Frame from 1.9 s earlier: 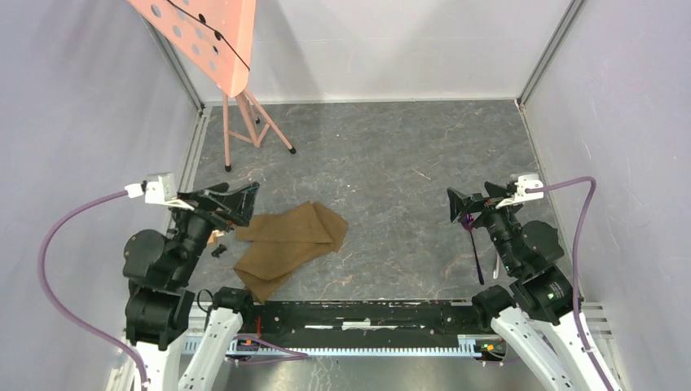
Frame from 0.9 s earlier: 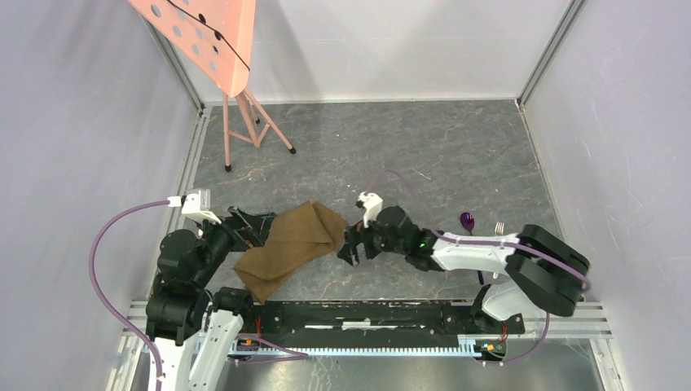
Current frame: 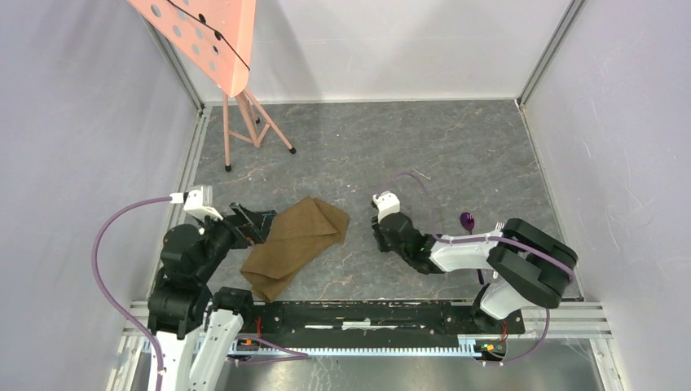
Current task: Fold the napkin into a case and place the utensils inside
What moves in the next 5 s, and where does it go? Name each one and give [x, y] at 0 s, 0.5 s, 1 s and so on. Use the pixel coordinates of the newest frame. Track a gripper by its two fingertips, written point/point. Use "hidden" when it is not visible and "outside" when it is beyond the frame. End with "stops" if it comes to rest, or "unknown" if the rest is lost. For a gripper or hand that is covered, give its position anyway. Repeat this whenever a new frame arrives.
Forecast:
brown cloth napkin: [290, 242] [283, 244] [309, 237] [348, 238] [351, 239] [351, 239] [351, 239] [343, 238] [332, 238] [325, 238] [323, 233]
robot's left gripper: [247, 213]/[273, 209] [254, 217]/[279, 208] [257, 218]/[281, 210] [287, 229]/[310, 223] [295, 238]/[322, 235] [303, 233]/[329, 229] [317, 224]/[322, 223] [314, 197]/[314, 197] [294, 191]/[294, 191] [295, 192]/[295, 192] [292, 187]/[292, 187]
robot's right gripper: [374, 234]/[377, 232] [308, 239]/[327, 221] [349, 230]/[349, 230] [387, 232]/[387, 232] [388, 239]/[395, 233] [389, 243]/[405, 231] [384, 248]/[401, 235] [381, 253]/[398, 238] [375, 248]/[393, 233] [360, 243]/[373, 229] [345, 234]/[356, 222]

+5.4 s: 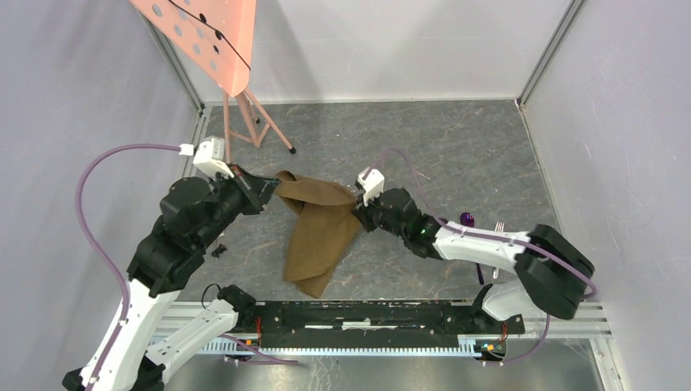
brown cloth napkin: [321, 229] [327, 169] [335, 140] [347, 192] [351, 206] [362, 211] [377, 209] [386, 208] stops
robot's left gripper: [278, 178]/[278, 178] [254, 123]/[254, 123] [278, 115]/[278, 115] [291, 211]/[291, 211] [301, 237]/[301, 237] [310, 245]/[310, 245] [319, 249]/[319, 249] [311, 233]/[331, 223] [291, 229]/[313, 219] [287, 234]/[309, 226] [284, 233]/[307, 225]
robot's right gripper: [352, 209]/[352, 209] [381, 84]/[381, 84] [413, 114]/[413, 114] [386, 247]/[386, 247] [380, 261]/[394, 245] [349, 196]/[372, 186] [366, 189]/[389, 185] [391, 194]/[416, 189] [347, 162]/[373, 161] [330, 164]/[354, 164] [338, 165]/[338, 165]

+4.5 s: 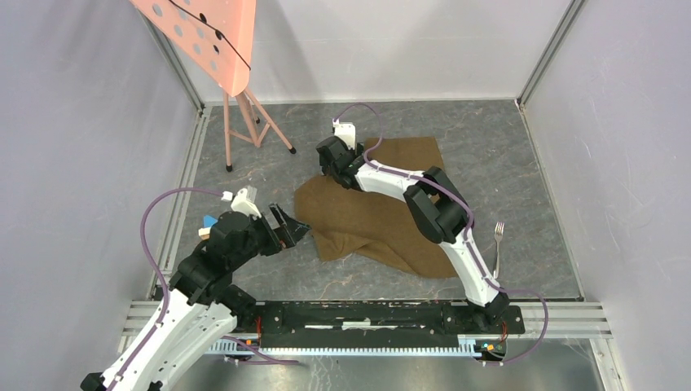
brown cloth napkin: [387, 205] [386, 206] [383, 216] [387, 225] [389, 230] [389, 230] [388, 234] [387, 238] [386, 235] [384, 231] [382, 222]
robot's left gripper: [287, 234]/[309, 226] [285, 234]/[307, 225] [277, 229]/[301, 219] [313, 231]/[330, 225] [344, 231]/[361, 230] [360, 232]/[360, 232] [333, 229]/[333, 229] [320, 227]/[320, 227] [317, 226]/[317, 226] [302, 219]/[302, 219] [293, 178]/[293, 178]
robot's right gripper: [330, 164]/[354, 164] [338, 165]/[339, 165] [352, 186]/[352, 186] [376, 239]/[384, 233] [382, 231]/[399, 222] [386, 219]/[404, 212] [386, 185]/[411, 178] [381, 159]/[405, 152] [385, 157]/[405, 150] [391, 153]/[391, 153] [413, 150]/[413, 150]

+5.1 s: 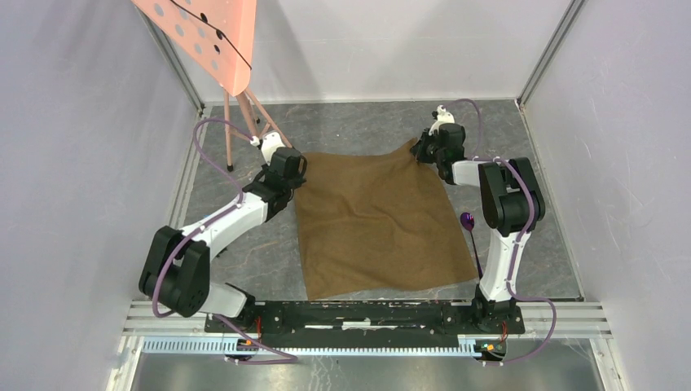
brown cloth napkin: [381, 220] [373, 203] [374, 203] [376, 203] [377, 203] [377, 203] [373, 204] stops
robot's left gripper: [292, 172]/[292, 172] [280, 160]/[297, 152] [286, 197]/[311, 188] [309, 213]/[333, 205] [306, 204]/[330, 196] [309, 219]/[333, 212] [301, 224]/[325, 216] [297, 220]/[321, 212] [295, 224]/[319, 217] [295, 229]/[318, 221] [294, 231]/[317, 223]
robot's right gripper: [412, 149]/[412, 149] [417, 130]/[423, 131] [413, 163]/[435, 163] [409, 187]/[427, 188] [411, 190]/[431, 190] [403, 200]/[424, 197] [387, 202]/[408, 196] [409, 213]/[436, 207] [448, 249]/[465, 256] [443, 267]/[459, 276] [445, 269]/[456, 275]

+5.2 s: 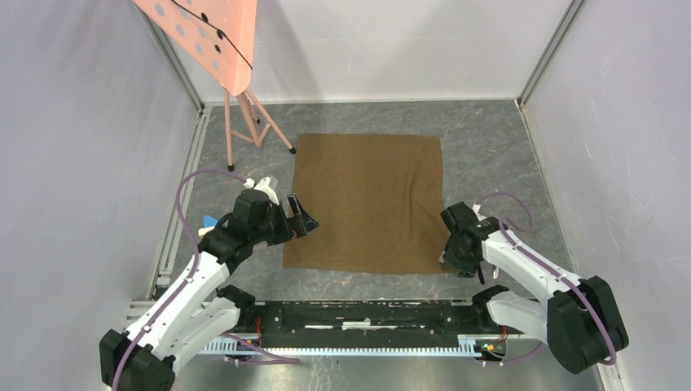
brown cloth napkin: [368, 204] [369, 204] [369, 204] [369, 204] [369, 204] [369, 204] [369, 204] [369, 204] [370, 200] [367, 193] [364, 226]
robot's left gripper: [293, 232]/[317, 224] [293, 233]/[317, 225] [284, 237]/[310, 227] [279, 267]/[304, 251] [282, 265]/[305, 245] [287, 263]/[301, 253] [284, 268]/[294, 259] [285, 268]/[292, 263] [293, 236]/[293, 236] [251, 173]/[251, 173] [238, 150]/[238, 150]
robot's right gripper: [445, 267]/[458, 274] [444, 264]/[457, 271] [450, 268]/[456, 271] [450, 267]/[450, 267] [446, 261]/[446, 261] [446, 259]/[446, 259] [445, 257]/[445, 257] [445, 257]/[445, 257] [446, 245]/[446, 245] [494, 182]/[494, 182] [500, 157]/[500, 157]

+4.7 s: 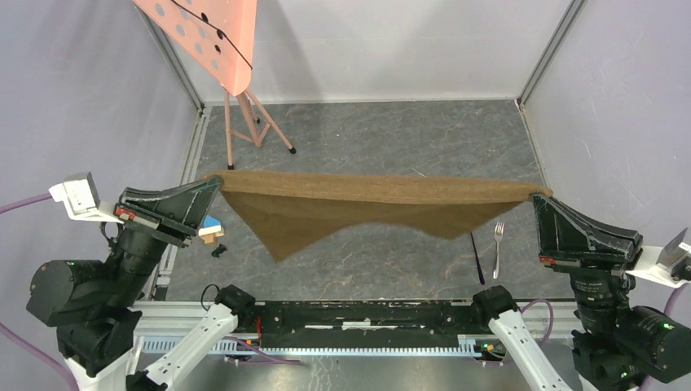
brown cloth napkin: [369, 205] [359, 244] [353, 211] [352, 222] [351, 230] [350, 235] [350, 231] stops
robot's left gripper: [221, 171]/[221, 171] [264, 152]/[264, 152] [268, 158]/[268, 158] [270, 194]/[270, 194] [270, 245]/[270, 245] [268, 258]/[268, 258] [273, 266]/[273, 266] [271, 252]/[271, 252] [269, 255]/[269, 255] [269, 261]/[269, 261] [269, 261]/[269, 261]
robot's right gripper: [538, 183]/[538, 183] [464, 155]/[464, 155] [438, 150]/[438, 150] [433, 176]/[433, 176] [429, 234]/[429, 234] [429, 247]/[429, 247] [426, 255]/[426, 255] [431, 239]/[431, 239] [431, 243]/[431, 243] [431, 251]/[431, 251] [430, 251]/[430, 251]

